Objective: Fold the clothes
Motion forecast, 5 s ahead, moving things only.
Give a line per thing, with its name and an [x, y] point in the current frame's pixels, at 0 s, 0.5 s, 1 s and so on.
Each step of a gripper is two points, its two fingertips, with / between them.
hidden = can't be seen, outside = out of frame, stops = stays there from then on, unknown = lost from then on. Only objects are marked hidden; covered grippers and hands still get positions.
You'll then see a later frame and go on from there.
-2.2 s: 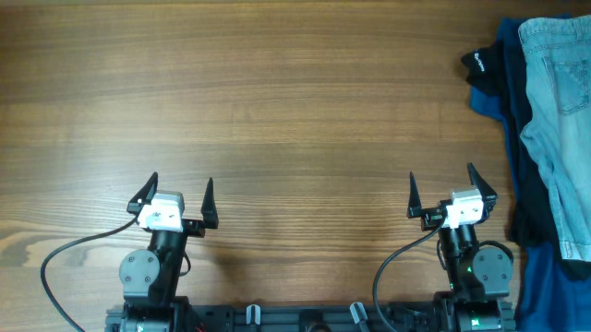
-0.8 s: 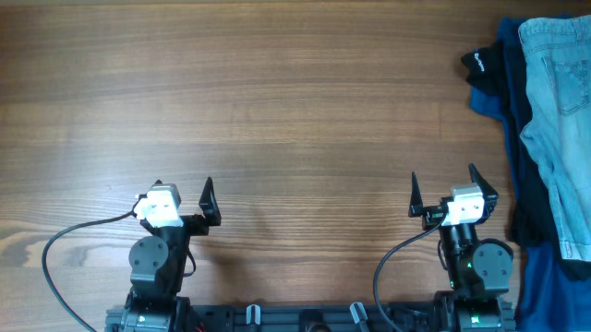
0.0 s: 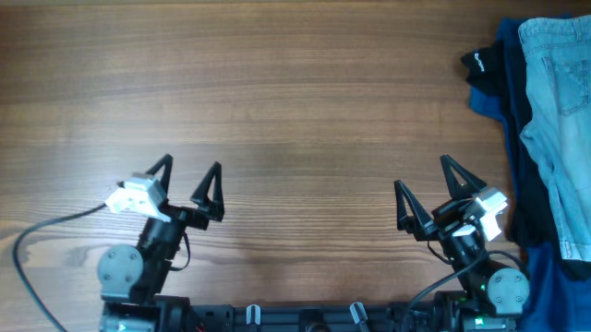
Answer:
light blue denim shorts: [571, 129] [571, 129] [571, 129] [571, 129] [571, 129] [510, 89] [421, 120] [332, 151] stops
robot's left gripper: [171, 156]/[216, 163] [169, 129]/[216, 115] [168, 119]/[216, 106] [167, 123]/[216, 109] [172, 127]/[220, 113] [172, 132]/[220, 118] [147, 135]/[199, 120] [198, 114]/[240, 105] [237, 109]/[258, 109] [228, 85]/[263, 85] [253, 90]/[256, 90]
robot's right gripper: [400, 181]/[442, 157] [389, 104]/[427, 107] [498, 23]/[539, 47] [546, 67]/[577, 96] [548, 95]/[549, 95] [487, 22]/[488, 22] [276, 137]/[289, 129] [353, 97]/[380, 99] [360, 108]/[387, 113] [360, 108]/[388, 112] [361, 113]/[388, 117]

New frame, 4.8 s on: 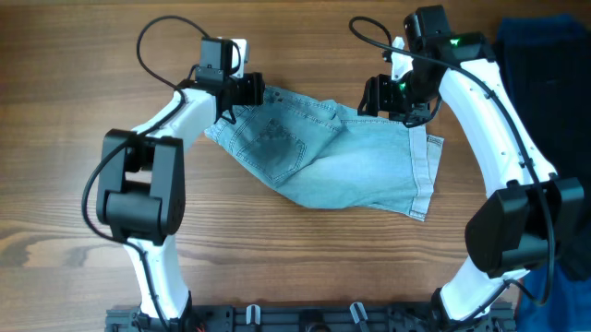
light blue denim shorts: [332, 151] [332, 151] [312, 167] [312, 167] [313, 165] [318, 152] [311, 120] [298, 102] [284, 85] [270, 113] [265, 113]
robot's left gripper: [238, 84]/[263, 85] [245, 85]/[246, 85] [215, 120]/[218, 120] [208, 122]/[224, 122] [214, 128]/[214, 128] [200, 112]/[200, 112] [128, 139]/[129, 139] [51, 167]/[52, 167] [137, 20]/[138, 20] [131, 53]/[132, 53] [43, 69]/[44, 69]
robot's right gripper: [360, 112]/[388, 116] [367, 111]/[396, 115] [407, 98]/[440, 107] [390, 126]/[399, 129] [400, 113]/[400, 114] [430, 95]/[430, 95] [484, 92]/[485, 92] [525, 93]/[526, 93] [438, 21]/[438, 21] [539, 53]/[539, 53] [580, 66]/[580, 67]

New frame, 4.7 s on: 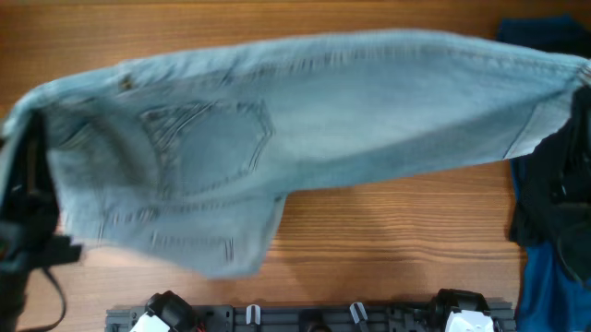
light blue denim shorts: [263, 131] [267, 97] [260, 96] [248, 114] stops
robot's left gripper: [33, 108]/[34, 109] [101, 13]/[102, 13] [107, 19]/[159, 16] [95, 79]/[145, 71] [85, 67]/[140, 57] [73, 60]/[131, 50] [73, 63]/[131, 52] [73, 66]/[132, 55] [75, 69]/[133, 58] [75, 70]/[133, 59] [77, 75]/[135, 64]
robot's right gripper: [589, 87]/[589, 87] [512, 14]/[512, 14] outside/[416, 8] [372, 94]/[397, 98] [304, 202]/[326, 191] [295, 215]/[311, 204] [295, 217]/[307, 207] [297, 209]/[302, 204] [295, 208]/[308, 196] [294, 227]/[295, 225] [327, 166]/[328, 165]

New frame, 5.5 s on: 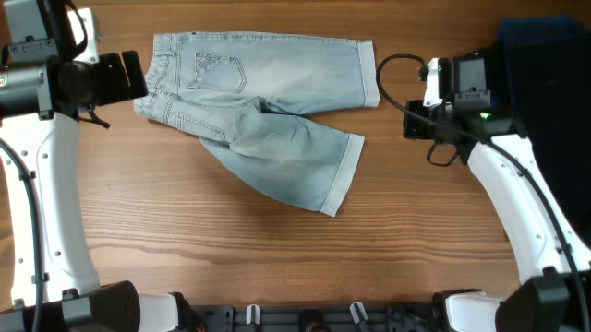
light blue denim shorts: [264, 105] [264, 105] [264, 106] [265, 106] [268, 100] [284, 100] [297, 106] [300, 113] [301, 115] [296, 117] [286, 113]
robot's left gripper: [84, 88]/[141, 77] [100, 102]/[154, 91] [100, 101]/[154, 90] [100, 101]/[154, 90] [100, 99]/[154, 88] [127, 117]/[173, 106] [194, 139]/[223, 136] [184, 138]/[220, 131] [216, 134]/[218, 133] [190, 83]/[191, 83] [171, 115]/[200, 109]
robot's right gripper: [407, 117]/[417, 117] [342, 192]/[358, 191] [317, 208]/[338, 209] [338, 213]/[338, 213] [369, 186]/[369, 186] [407, 143]/[407, 143] [387, 145]/[413, 149] [387, 143]/[412, 147] [386, 138]/[411, 142] [385, 131]/[410, 136] [381, 134]/[405, 139]

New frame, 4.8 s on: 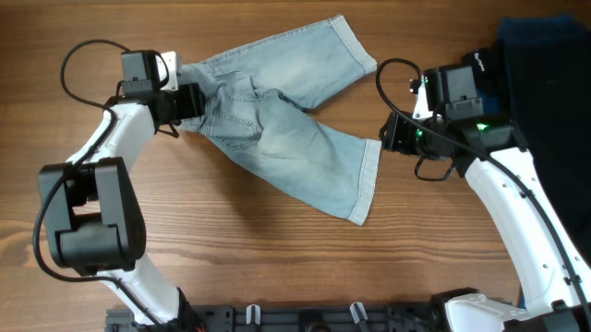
light blue denim shorts: [287, 113] [279, 114] [249, 125] [244, 130] [237, 130] [235, 130] [236, 136] [240, 150] [236, 157] [260, 164] [270, 170]
robot's left gripper: [178, 103]/[205, 98] [189, 131]/[190, 131] [164, 96]/[167, 96] [133, 151]/[171, 139] [110, 175]/[148, 154] [119, 177]/[147, 156] [155, 166]/[156, 166] [155, 204]/[159, 200] [136, 212]/[161, 188] [121, 189]/[151, 162] [177, 169]/[182, 165]
robot's right gripper: [382, 133]/[405, 138] [381, 134]/[404, 139] [381, 134]/[404, 138] [381, 140]/[404, 144] [380, 140]/[405, 143] [378, 137]/[402, 140] [376, 136]/[400, 140] [374, 145]/[398, 148] [364, 174]/[382, 176] [414, 182]/[414, 182] [434, 173]/[439, 174]

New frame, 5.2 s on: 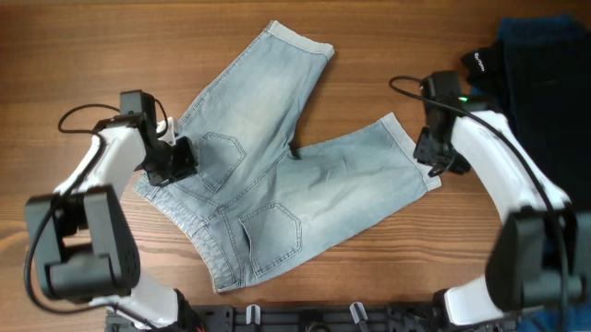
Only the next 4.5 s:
light blue denim shorts: [273, 172] [265, 163] [258, 153] [252, 145] [258, 144] [243, 138] [236, 137] stops
robot's left gripper: [194, 171]/[194, 171] [166, 110]/[167, 110] [152, 95]/[161, 90] [171, 137]/[175, 134] [188, 166]/[188, 166] [161, 146]/[161, 146] [147, 141]/[151, 138] [146, 199]/[162, 184] [144, 233]/[160, 210] [137, 259]/[149, 215]
robot's right gripper: [433, 160]/[452, 165] [404, 121]/[425, 130] [389, 148]/[400, 152] [385, 162]/[385, 162] [395, 183]/[395, 183] [399, 153]/[402, 154] [377, 163]/[399, 170] [358, 202]/[378, 207] [353, 207]/[372, 215] [351, 208]/[370, 216]

